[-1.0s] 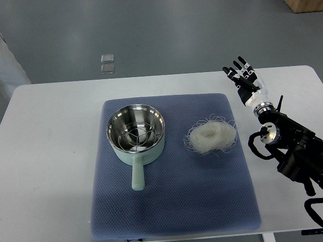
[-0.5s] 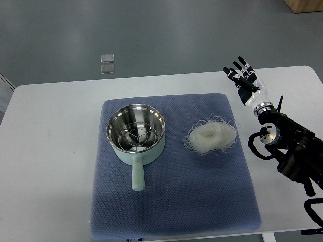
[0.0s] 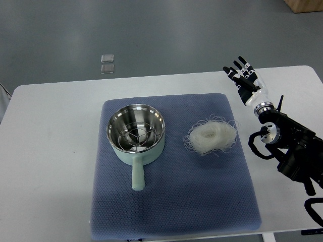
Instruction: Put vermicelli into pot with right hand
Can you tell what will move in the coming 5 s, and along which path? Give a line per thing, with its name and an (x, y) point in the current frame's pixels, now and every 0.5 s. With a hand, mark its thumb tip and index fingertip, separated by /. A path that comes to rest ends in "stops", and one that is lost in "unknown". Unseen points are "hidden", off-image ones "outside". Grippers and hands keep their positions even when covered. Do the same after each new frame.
white vermicelli bundle: (212, 136) (212, 136) (212, 136) (212, 136) (212, 136) (212, 136) (210, 137) (210, 138) (205, 111) (175, 84) (129, 111)
black and white robot hand: (229, 75)/(239, 57) (230, 74)/(240, 56) (223, 79)/(228, 54) (212, 87)/(208, 51) (219, 123)/(191, 93) (228, 145)/(192, 126) (226, 147)/(193, 128) (222, 145)/(199, 129) (212, 117)/(196, 98) (184, 90)/(164, 72) (142, 116)/(118, 97)

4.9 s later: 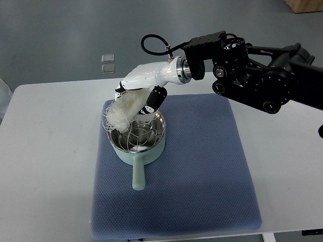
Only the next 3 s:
white vermicelli bundle: (128, 108) (135, 120) (137, 125) (140, 130) stops
black and white robot hand: (140, 112)/(116, 93) (146, 117)/(124, 96) (148, 96)/(126, 66) (150, 76)/(128, 35) (198, 67)/(195, 39) (225, 63)/(235, 43) (225, 65)/(236, 46)

